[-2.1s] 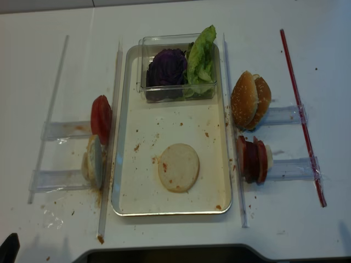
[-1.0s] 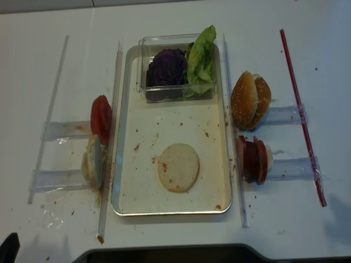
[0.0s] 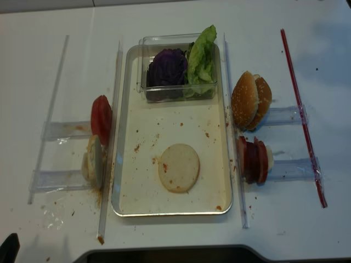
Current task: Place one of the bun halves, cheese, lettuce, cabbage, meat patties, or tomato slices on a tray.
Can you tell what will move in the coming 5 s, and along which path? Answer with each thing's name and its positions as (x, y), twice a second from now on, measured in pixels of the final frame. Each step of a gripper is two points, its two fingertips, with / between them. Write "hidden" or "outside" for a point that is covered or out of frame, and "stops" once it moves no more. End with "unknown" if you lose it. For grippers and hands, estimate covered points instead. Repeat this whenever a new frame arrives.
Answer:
green lettuce leaf: (201, 59) (201, 59) (201, 59) (201, 59) (201, 59) (200, 62) (199, 64) (197, 59) (192, 41) (184, 40) (181, 72)
right gripper: outside (274, 1)/(303, 4) (197, 28)/(223, 27) (186, 53)/(211, 53) (186, 62)/(209, 62) (187, 71)/(208, 71) (192, 70)/(202, 70) (194, 61)/(197, 61) (191, 40)/(194, 40) (182, 40)/(185, 40) (178, 71)/(182, 71)

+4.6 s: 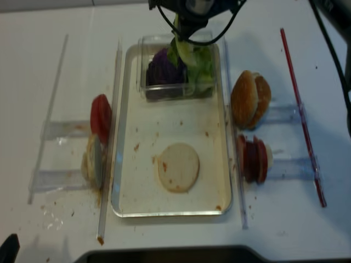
green lettuce leaf: (182, 42) (180, 79) (179, 117) (178, 155) (178, 161) (179, 158) (181, 155) stops
right gripper: (180, 41)/(183, 41) (178, 79)/(181, 79) (176, 116)/(180, 116) (174, 154)/(178, 154) (174, 163)/(177, 163) (169, 165)/(187, 160) (166, 165)/(195, 155) (168, 157)/(197, 145) (167, 126)/(197, 115) (181, 81)/(212, 76) (221, 42)/(253, 42)

